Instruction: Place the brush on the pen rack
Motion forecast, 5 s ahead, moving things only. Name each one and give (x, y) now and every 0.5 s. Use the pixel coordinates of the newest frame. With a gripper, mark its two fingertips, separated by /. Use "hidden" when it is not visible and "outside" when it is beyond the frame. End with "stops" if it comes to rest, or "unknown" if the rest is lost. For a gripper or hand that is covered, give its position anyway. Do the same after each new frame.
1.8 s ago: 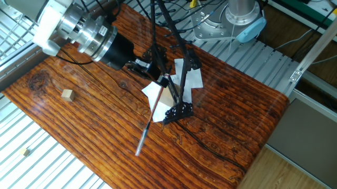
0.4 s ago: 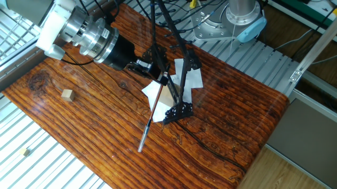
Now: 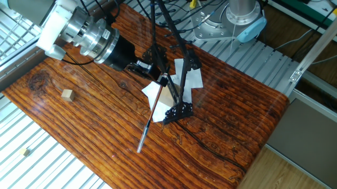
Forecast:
calligraphy brush with clear cap: (153, 109) (148, 116) (143, 118) (133, 115) (131, 112) (133, 111) (134, 110) (136, 108) (137, 106) (137, 104) (137, 102)
gripper: (164, 81)/(164, 81) (161, 87)/(161, 87) (156, 95)/(156, 95) (147, 88)/(147, 88) (144, 83)/(144, 83) (145, 81)/(145, 81) (146, 79)/(146, 79) (147, 77)/(147, 77) (149, 75)/(149, 75) (148, 72)/(148, 72) (148, 70)/(148, 70)

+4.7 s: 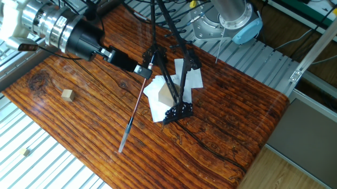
calligraphy brush with clear cap: (137, 103) (137, 101) (138, 99) (138, 98) (137, 97) (137, 98) (135, 97) (133, 95) (130, 97) (129, 98) (128, 100)
gripper: (148, 71)/(148, 71) (148, 69)/(148, 69) (149, 67)/(149, 67) (150, 65)/(150, 65) (149, 64)/(149, 64) (150, 66)/(150, 66) (150, 66)/(150, 66) (145, 62)/(145, 62) (142, 64)/(142, 64) (142, 68)/(142, 68) (141, 68)/(141, 68)

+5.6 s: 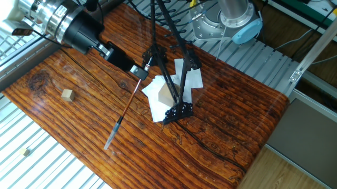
calligraphy brush with clear cap: (129, 102) (130, 104) (131, 104) (132, 101) (133, 97) (133, 97) (133, 97) (133, 97) (134, 96) (137, 93) (139, 91)
gripper: (143, 72)/(143, 72) (145, 74)/(145, 74) (146, 74)/(146, 74) (147, 69)/(147, 69) (148, 65)/(148, 65) (148, 65)/(148, 65) (148, 64)/(148, 64) (149, 66)/(149, 66) (149, 66)/(149, 65) (152, 61)/(152, 61) (153, 60)/(153, 60)

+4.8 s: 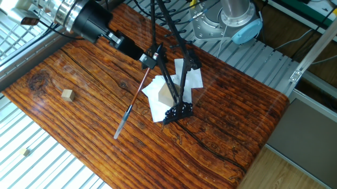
calligraphy brush with clear cap: (138, 91) (139, 91) (140, 90) (141, 92) (141, 94) (141, 94) (141, 92) (139, 95) stops
gripper: (152, 61)/(152, 61) (153, 60)/(153, 60) (154, 59)/(154, 59) (155, 61)/(155, 61) (155, 63)/(155, 63) (155, 64)/(155, 64) (155, 62)/(155, 62) (153, 65)/(153, 65) stops

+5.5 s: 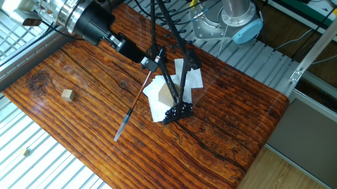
calligraphy brush with clear cap: (139, 94) (138, 97) (138, 98) (136, 101) (136, 101) (136, 97) stops
gripper: (154, 64)/(154, 64) (154, 65)/(154, 65) (153, 68)/(153, 68) (152, 70)/(152, 70) (151, 71)/(151, 71) (151, 67)/(151, 67) (151, 65)/(151, 65) (151, 66)/(151, 66) stops

